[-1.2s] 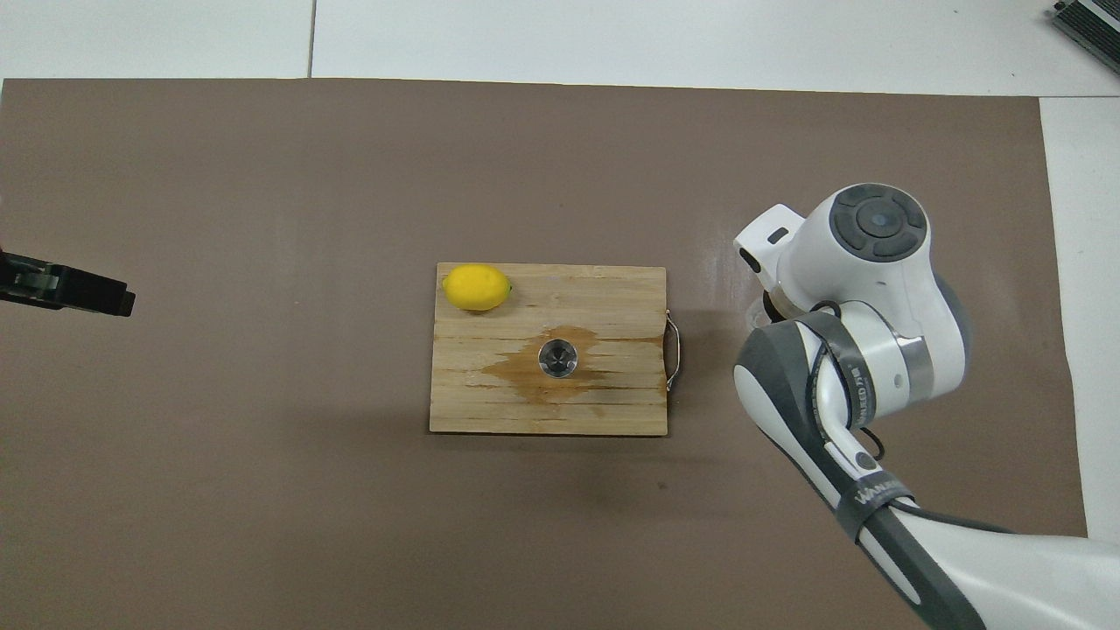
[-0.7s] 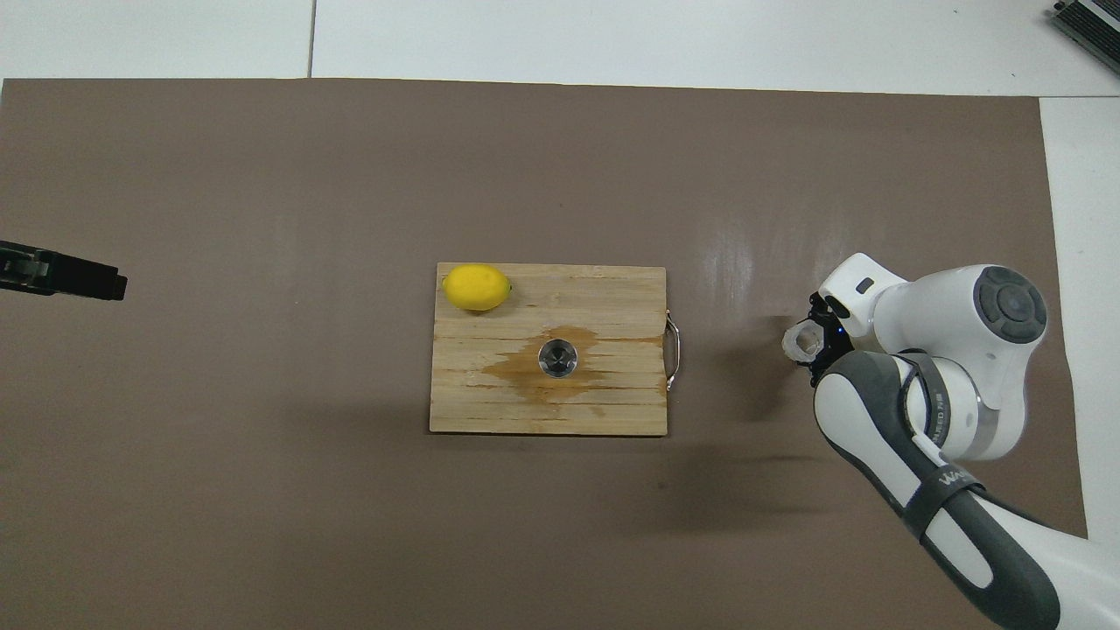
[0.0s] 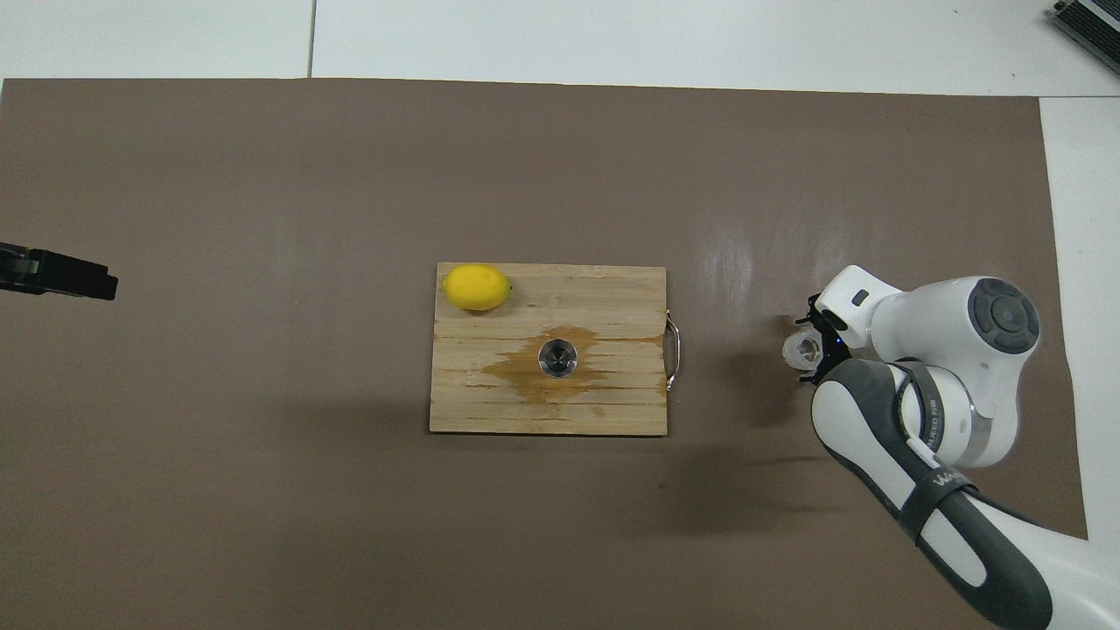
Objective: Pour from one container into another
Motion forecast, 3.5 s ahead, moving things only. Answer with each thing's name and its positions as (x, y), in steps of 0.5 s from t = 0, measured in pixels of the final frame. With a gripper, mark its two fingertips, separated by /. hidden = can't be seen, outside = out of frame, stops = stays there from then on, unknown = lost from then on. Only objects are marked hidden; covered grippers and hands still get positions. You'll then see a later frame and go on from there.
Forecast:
robot's right gripper: (801, 323)/(805, 376) (809, 312)/(815, 374) (842, 294)/(840, 364) (892, 261)/(872, 335) (962, 246)/(901, 307) (998, 266)/(909, 279) (1019, 276)/(924, 269) (1016, 307)/(921, 300)

